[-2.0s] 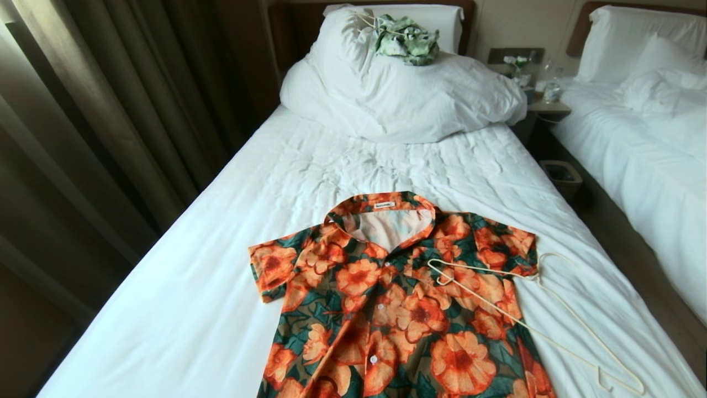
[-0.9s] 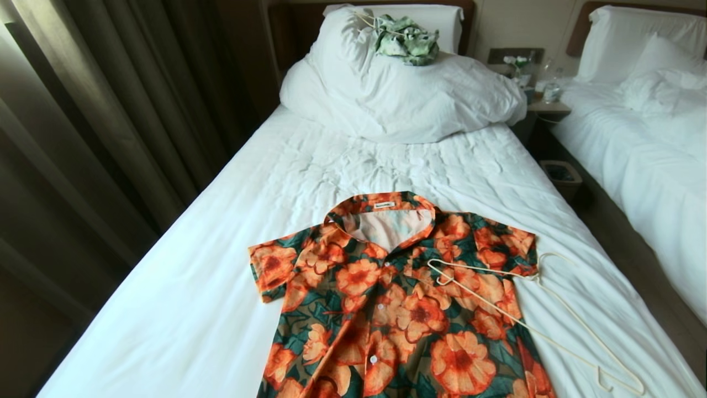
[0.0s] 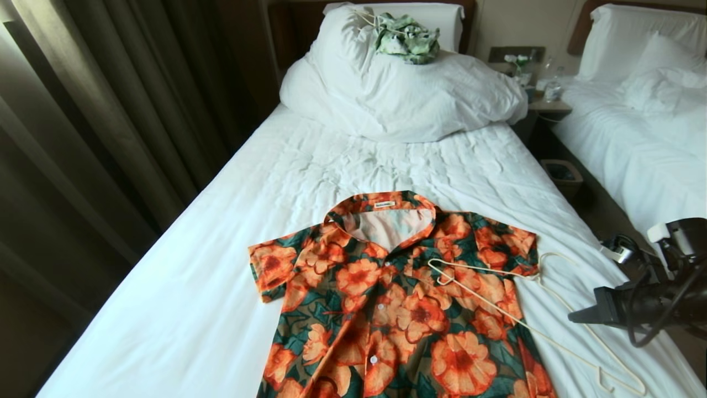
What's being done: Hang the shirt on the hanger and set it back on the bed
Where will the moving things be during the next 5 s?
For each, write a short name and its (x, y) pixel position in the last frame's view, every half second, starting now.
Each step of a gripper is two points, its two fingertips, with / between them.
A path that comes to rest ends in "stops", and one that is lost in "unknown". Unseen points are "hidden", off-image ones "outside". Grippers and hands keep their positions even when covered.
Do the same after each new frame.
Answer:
cream wire hanger: (541, 312) (541, 312) (541, 312) (540, 312) (539, 313) (533, 314) (527, 315) (524, 315) (522, 315) (531, 306) (546, 290)
robot's right gripper: (568, 314)/(569, 314) (583, 313)/(583, 313) (584, 301)/(598, 308) (567, 294)/(572, 305) (559, 304)/(567, 314) (543, 309)/(548, 316) (535, 313)/(539, 316) (528, 316)/(532, 318) (527, 315)/(529, 314) (535, 309)/(535, 309) (552, 295)/(552, 295)

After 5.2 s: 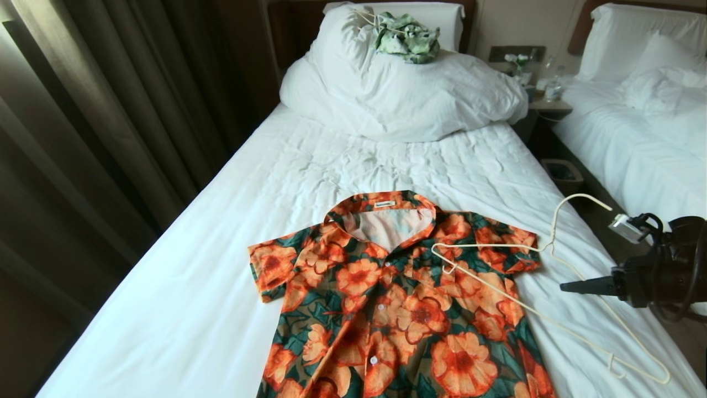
cream wire hanger: (552, 284) (567, 268) (558, 257) (541, 237) (558, 238) (575, 224) (571, 211) (564, 210) (562, 209) stops
robot's left gripper: outside outside outside outside outside (46, 379)/(48, 379) (208, 295)/(209, 295) (287, 228)/(288, 228) (308, 224)/(309, 224) (309, 225)/(330, 224) (323, 221)/(354, 219)
robot's right gripper: (558, 285)/(558, 284) (575, 273)/(575, 272) (575, 258)/(574, 257) (554, 250)/(553, 248) (582, 240)/(581, 238) (606, 224)/(606, 222) (598, 211)/(598, 209) (589, 208)/(588, 207) (587, 204)/(586, 203) (584, 205)/(584, 204) (582, 209)/(582, 208)

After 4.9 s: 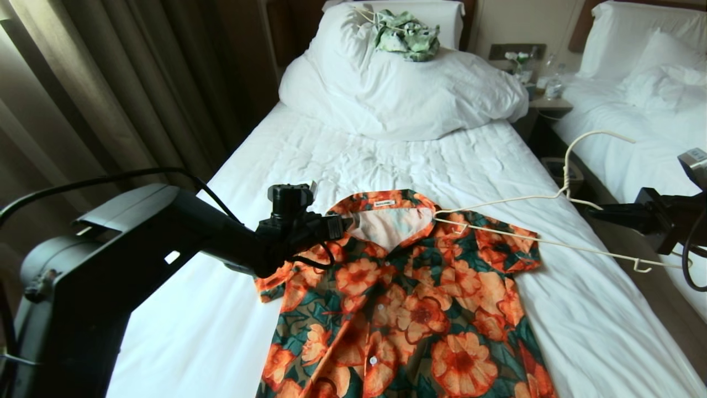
orange floral shirt: (400, 303) (400, 303) (400, 303) (400, 302) (402, 299) (408, 299) (415, 300) (423, 301) (433, 304) (441, 307) (446, 310)
cream wire hanger: (558, 212) (559, 215) (558, 217) (555, 221) (532, 224) (514, 224) (505, 224) (497, 224) (493, 226) (492, 229) (491, 233)
robot's left gripper: (321, 223)/(350, 221) (324, 220)/(357, 217) (338, 217)/(344, 216) (339, 211)/(339, 211) (373, 189)/(373, 189) (391, 193)/(392, 193) (414, 184)/(415, 184) (472, 188)/(473, 188) (509, 224)/(510, 225) (535, 222)/(537, 222) (565, 240)/(566, 240)
robot's right gripper: (582, 208)/(582, 207) (583, 211)/(583, 210) (583, 212)/(582, 211) (581, 217)/(581, 215) (555, 223)/(554, 222) (526, 209)/(526, 208) (506, 208)/(505, 207) (506, 216)/(506, 215) (508, 222)/(508, 220) (512, 225)/(511, 224) (509, 228)/(508, 227)

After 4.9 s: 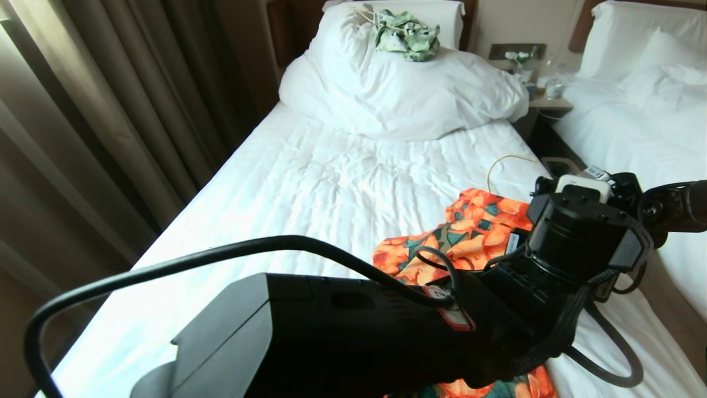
cream wire hanger: (492, 232) (489, 236) (483, 245) (484, 250) (484, 249) (484, 249) (484, 248) (484, 249) (482, 250) (480, 256) (478, 257)
robot's left gripper: (562, 236)/(563, 237) (550, 240)/(578, 249) (530, 238)/(588, 260) (519, 286)/(587, 324) (491, 312)/(544, 346) (430, 274)/(431, 274) (397, 232)/(421, 241) (411, 225)/(451, 242) (430, 232)/(472, 258) (441, 229)/(485, 257) (452, 244)/(484, 270)
robot's right gripper: (510, 227)/(509, 226) (509, 230)/(508, 229) (503, 238)/(502, 237) (505, 244)/(504, 243) (505, 242)/(504, 241) (504, 243)/(503, 242) (503, 243)/(503, 241) (504, 242)/(503, 241) (503, 245)/(502, 244) (501, 246)/(501, 245) (499, 252)/(498, 250)

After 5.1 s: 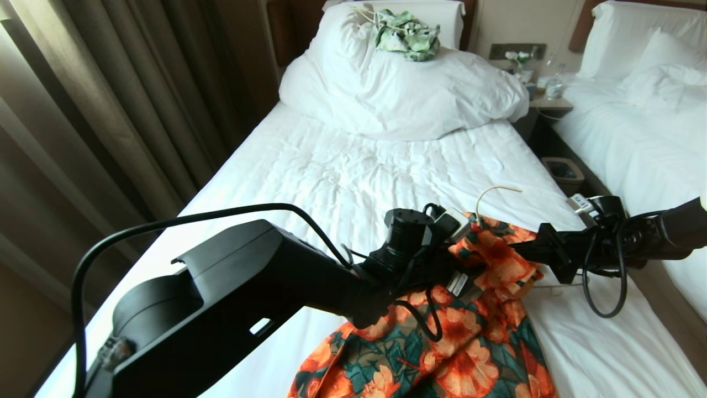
orange floral shirt: (441, 318) (440, 321) (439, 322) (437, 318) (433, 309) (425, 300) (417, 294) (415, 290) (414, 287) (412, 283) (411, 280)
cream wire hanger: (477, 255) (476, 257) (469, 254) (458, 241) (444, 219) (428, 201) (419, 191) (415, 184) (412, 177) (409, 170) (405, 163)
robot's left gripper: (458, 247)/(482, 268) (472, 257)/(474, 259) (471, 254)/(473, 256) (465, 253)/(468, 255) (444, 232)/(447, 234) (425, 207)/(429, 209) (410, 201)/(414, 202) (413, 196)/(418, 198) (413, 188)/(418, 190) (409, 183)/(414, 185) (404, 178)/(408, 179)
robot's right gripper: (500, 249)/(500, 248) (503, 246)/(502, 245) (506, 247)/(504, 243) (538, 251)/(525, 230) (586, 239)/(571, 218) (613, 265)/(613, 264) (658, 279)/(658, 279) (654, 272)/(654, 272) (644, 262)/(644, 262) (607, 232)/(607, 232) (531, 241)/(532, 241)

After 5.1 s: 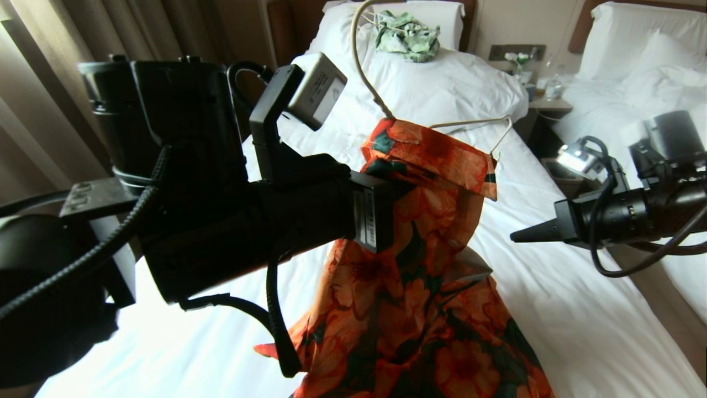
orange floral shirt: (411, 279) (409, 276) (407, 274) (405, 272) (403, 270) (403, 268) stops
cream wire hanger: (404, 161) (403, 157) (401, 152) (397, 148) (395, 144) (397, 139) (395, 142) (396, 135) stops
robot's left gripper: (406, 176)/(410, 177) (407, 172)/(411, 173) (403, 168)/(407, 169) (401, 166)/(405, 167) (399, 163)/(404, 164) (398, 161)/(403, 162) (398, 164)/(403, 165) (401, 155)/(406, 156) (404, 152)/(409, 153) (404, 152)/(409, 153) (399, 159)/(404, 160)
robot's right gripper: (511, 235)/(512, 235) (494, 248)/(499, 247) (459, 243)/(478, 237) (432, 237)/(457, 234) (405, 226)/(433, 223) (416, 221)/(437, 220) (434, 224)/(456, 225) (447, 232)/(453, 230) (423, 236)/(425, 230) (405, 237)/(407, 233) (418, 229)/(418, 229)

